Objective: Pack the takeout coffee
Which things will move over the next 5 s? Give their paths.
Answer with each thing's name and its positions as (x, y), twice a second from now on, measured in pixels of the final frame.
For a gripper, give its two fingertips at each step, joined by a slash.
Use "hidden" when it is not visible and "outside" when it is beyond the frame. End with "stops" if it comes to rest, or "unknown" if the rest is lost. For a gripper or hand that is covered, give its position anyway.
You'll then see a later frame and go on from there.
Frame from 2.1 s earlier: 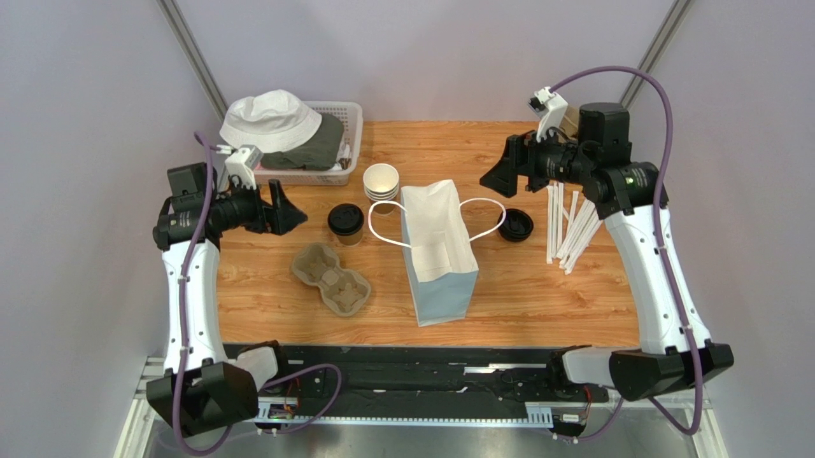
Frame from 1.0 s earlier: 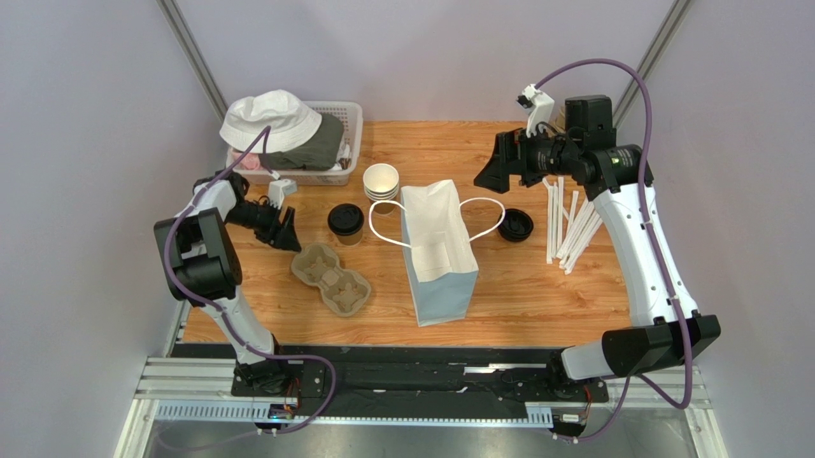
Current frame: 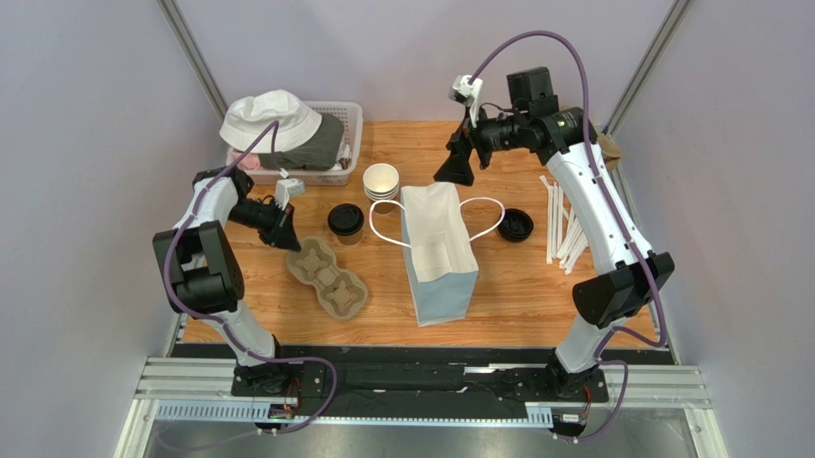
brown pulp cup carrier: (326, 279) (317, 280) (320, 286) (321, 284) (321, 286) (321, 286) (320, 286) (314, 279) (300, 224) (339, 165) (410, 191)
robot's left gripper: (301, 249)/(301, 249) (294, 247)/(294, 247) (302, 252)/(302, 252) (298, 240)/(305, 247) (289, 243)/(298, 249) (293, 252)/(298, 255) (292, 256)/(298, 260) (296, 262)/(296, 262) (264, 182)/(264, 182) (304, 121)/(304, 121) (390, 145)/(390, 145)
robot's right gripper: (436, 177)/(448, 147) (430, 197)/(435, 162) (430, 194)/(430, 176) (438, 188)/(438, 188) (443, 188)/(443, 188) (445, 186)/(445, 186) (445, 186)/(445, 186) (445, 186)/(445, 186) (453, 189)/(453, 189) (456, 188)/(456, 188) (449, 187)/(449, 187)

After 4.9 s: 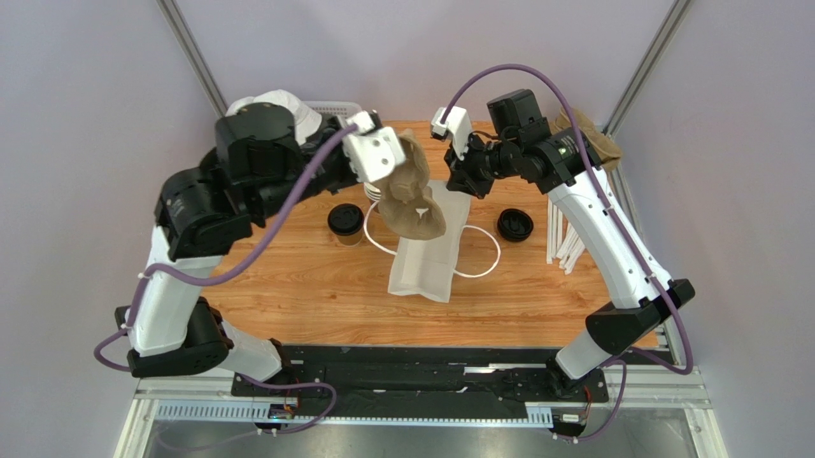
light blue paper bag: (429, 242) (419, 240) (423, 250) (425, 253) (423, 256) (415, 257) (417, 259) (417, 262) (417, 263) (415, 269) (410, 283)
brown pulp cup carrier: (407, 188) (426, 211) (427, 236) (423, 258) (419, 272) stops
robot's left gripper: (378, 139)/(378, 139) (410, 162)/(410, 162) (418, 196)/(418, 196) (424, 213)/(424, 213) (416, 231)/(416, 231) (414, 230)/(414, 230) (416, 239)/(416, 239) (418, 241)/(418, 242) (415, 229)/(418, 247) stops
robot's right gripper: (450, 186)/(450, 186) (449, 192)/(449, 192) (442, 195)/(442, 195) (440, 199)/(440, 199) (437, 201)/(437, 201) (434, 204)/(434, 204) (433, 206)/(433, 206) (433, 206)/(433, 206) (433, 210)/(433, 209) (433, 212)/(433, 212) (441, 209)/(441, 209)

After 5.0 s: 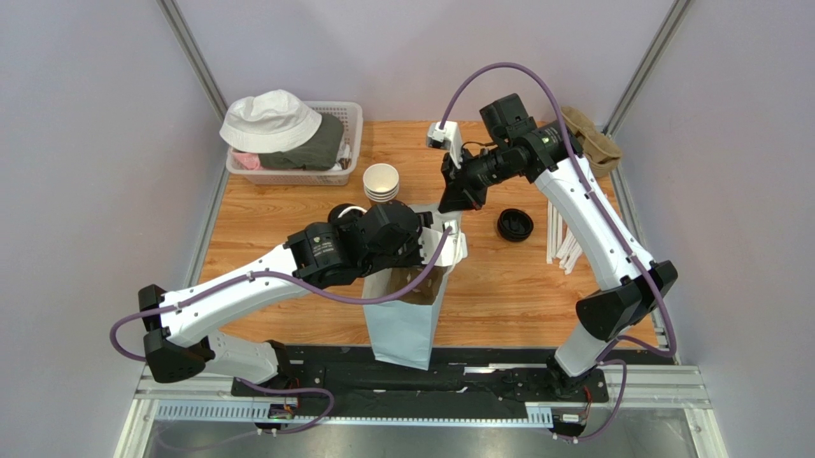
light blue paper bag: (410, 284) (414, 261) (432, 277) (433, 272) (423, 279) (418, 281) (418, 281) (421, 277) (421, 281) stops
brown pulp cup carrier: (416, 271) (414, 280) (428, 284) (428, 281) (425, 283) (422, 288) stops
robot's left gripper: (413, 223)/(416, 244) (410, 236)/(410, 253) (408, 209)/(415, 234) (370, 172)/(391, 199) (353, 187)/(378, 210) (356, 207)/(379, 227) (353, 205)/(376, 225) (340, 203)/(363, 217) (329, 208)/(357, 222) stops
robot's right gripper: (441, 209)/(441, 209) (444, 208)/(444, 208) (450, 213)/(450, 213) (452, 217)/(452, 217) (450, 224)/(450, 224) (452, 215)/(458, 195) (441, 225)/(448, 198) (445, 216)/(445, 216) (450, 223)/(450, 223) stops

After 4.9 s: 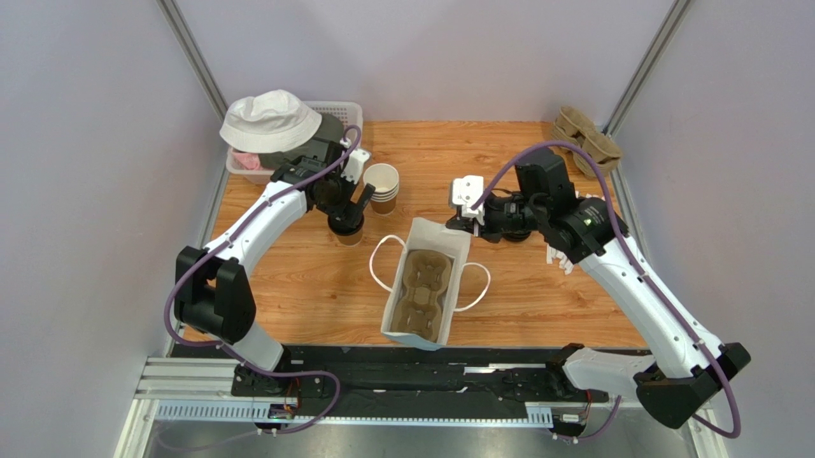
coffee cup with black lid: (346, 224) (346, 224) (346, 224) (346, 224) (344, 224) (344, 224) (344, 224) (344, 224) (341, 224) (340, 198) (361, 161)
robot's left gripper: (330, 205)/(358, 220) (328, 204)/(356, 219) (330, 208)/(356, 222) (331, 208)/(358, 222) (327, 208)/(355, 221) (329, 210)/(357, 222) (329, 210)/(356, 222) (330, 211)/(356, 221) (328, 214)/(353, 225) (324, 186)/(351, 198) (332, 143)/(358, 166)
robot's right gripper: (447, 225)/(447, 225) (445, 224)/(445, 224) (445, 222)/(445, 222) (446, 221)/(446, 221) (446, 221)/(446, 221) (446, 221)/(446, 221) (447, 220)/(447, 220) (448, 219)/(448, 218) (450, 220)/(452, 212) (447, 211)/(456, 184) (451, 218)/(453, 210)

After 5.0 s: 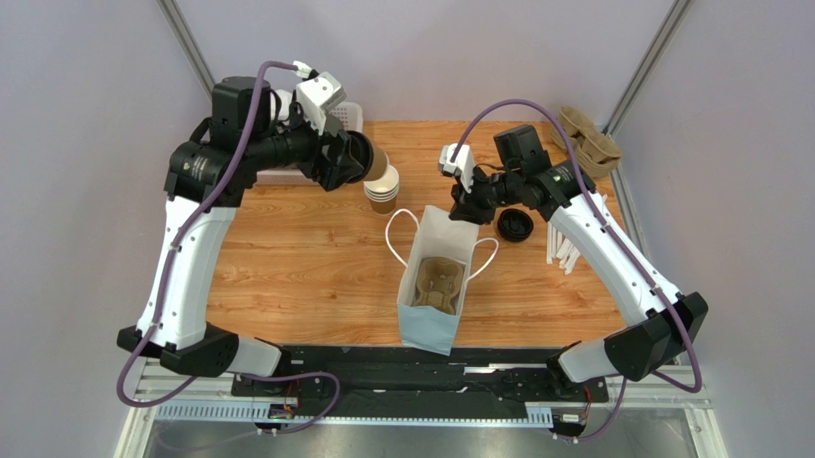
light blue paper bag: (437, 280) (437, 280) (435, 280) (427, 284) (425, 280) (401, 276) (400, 276) (396, 276) (388, 277) stops
brown pulp cup carrier: (437, 291) (437, 291) (435, 291) (432, 289) hidden (397, 277) (397, 277) (395, 278) (388, 279) stops
coffee cup with black lid: (363, 158) (417, 204) (432, 241) (428, 251) (424, 251) (420, 252) (416, 256) (410, 256) stops
robot's left gripper: (338, 141)/(363, 167) (404, 180)/(409, 226) (436, 218)/(432, 258) (433, 228)/(429, 266) (424, 223)/(426, 260) (421, 227)/(423, 265) (416, 230)/(418, 268) (402, 228)/(406, 265) (396, 228)/(401, 265) (402, 228)/(402, 265) (410, 231)/(404, 269)
robot's right gripper: (451, 216)/(452, 213) (452, 213)/(452, 213) (448, 213)/(448, 213) (448, 214)/(448, 214) (467, 250)/(468, 249) (460, 235)/(473, 211) (433, 206)/(445, 182) (432, 204)/(434, 198) (437, 219)/(443, 205) (416, 221)/(425, 206) (417, 216)/(419, 214)

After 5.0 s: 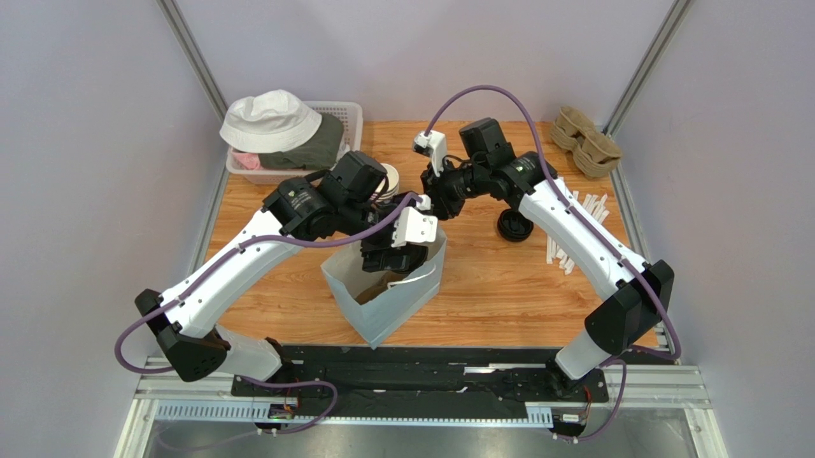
light blue paper bag: (385, 281) (396, 290) (396, 290) (397, 288) (397, 285) (399, 282) (402, 287) (407, 285) (407, 285) (406, 283) (400, 265)
brown pulp cup carrier: (386, 284) (400, 293) (400, 293) (400, 291) (400, 290) (401, 285) (406, 283) (407, 284) (407, 284) (407, 282) (409, 265)
coffee cup with black lid: (406, 256) (404, 266) (404, 267) hidden hidden hidden hidden (395, 272) (396, 272) (392, 272) (388, 266)
robot's left gripper: (410, 231)/(404, 269) (420, 240)/(407, 277) (419, 238)/(403, 275) (416, 238)/(400, 277) (415, 219)/(402, 261) (404, 250)/(394, 288) (392, 242)/(389, 280) (396, 250)/(393, 286) (398, 254)/(395, 290) (394, 254)/(393, 290) (384, 240)/(392, 276)
robot's right gripper: (417, 216)/(419, 214) (416, 212)/(416, 212) (416, 210)/(417, 210) (418, 207)/(418, 207) (419, 206)/(419, 206) (423, 208)/(423, 208) (445, 244)/(446, 242) (440, 251)/(452, 225) (421, 233)/(433, 206) (413, 228)/(413, 227) (419, 215)/(419, 215)

